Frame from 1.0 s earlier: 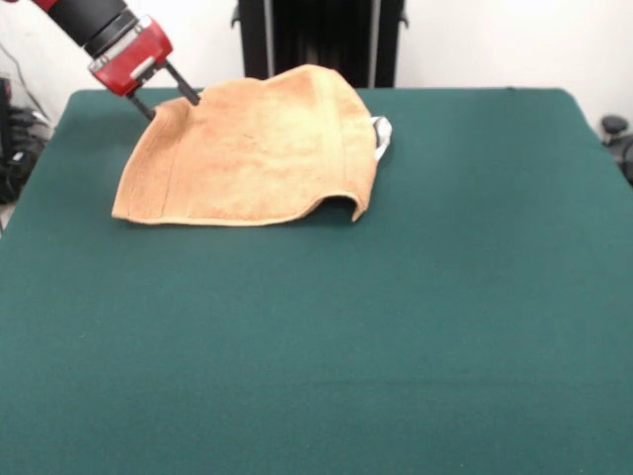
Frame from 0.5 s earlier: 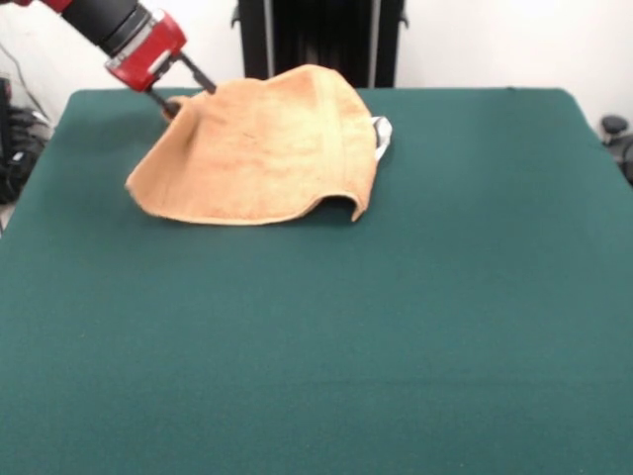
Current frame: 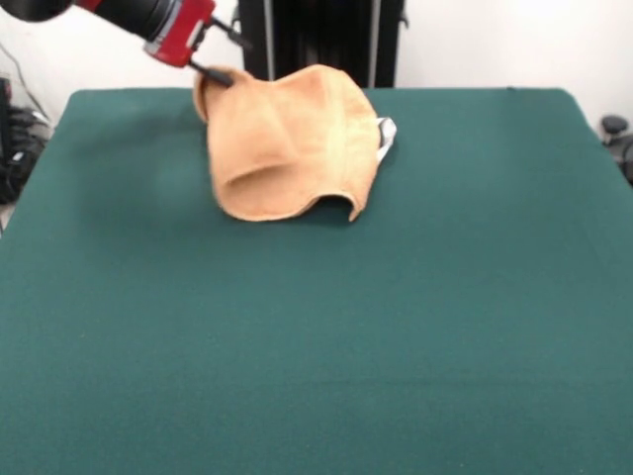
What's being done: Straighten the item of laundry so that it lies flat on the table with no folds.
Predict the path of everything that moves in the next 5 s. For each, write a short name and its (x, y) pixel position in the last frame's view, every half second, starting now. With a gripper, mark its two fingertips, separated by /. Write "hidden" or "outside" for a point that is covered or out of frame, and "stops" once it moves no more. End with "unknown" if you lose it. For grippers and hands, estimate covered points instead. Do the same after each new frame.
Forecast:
gripper: (247, 48)/(232, 75) (263, 37)/(249, 64) (259, 32)/(245, 59) (232, 83)/(210, 103) (140, 114)/(109, 117) (142, 95)/(109, 101) (202, 72)/(176, 88) (233, 72)/(209, 90) (246, 73)/(222, 92) (267, 60)/(244, 81) (286, 42)/(266, 61)

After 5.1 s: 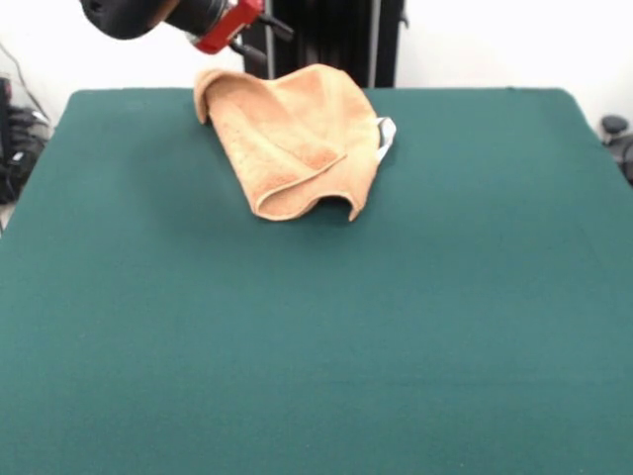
gripper: (284, 38)/(264, 56) (237, 48)/(215, 60) (145, 97)/(118, 95) (107, 87)/(77, 85) (134, 89)/(105, 91) (177, 90)/(150, 97) (215, 71)/(191, 84) (231, 62)/(209, 78) (234, 70)/(212, 86) (245, 74)/(224, 91) (267, 61)/(249, 81)

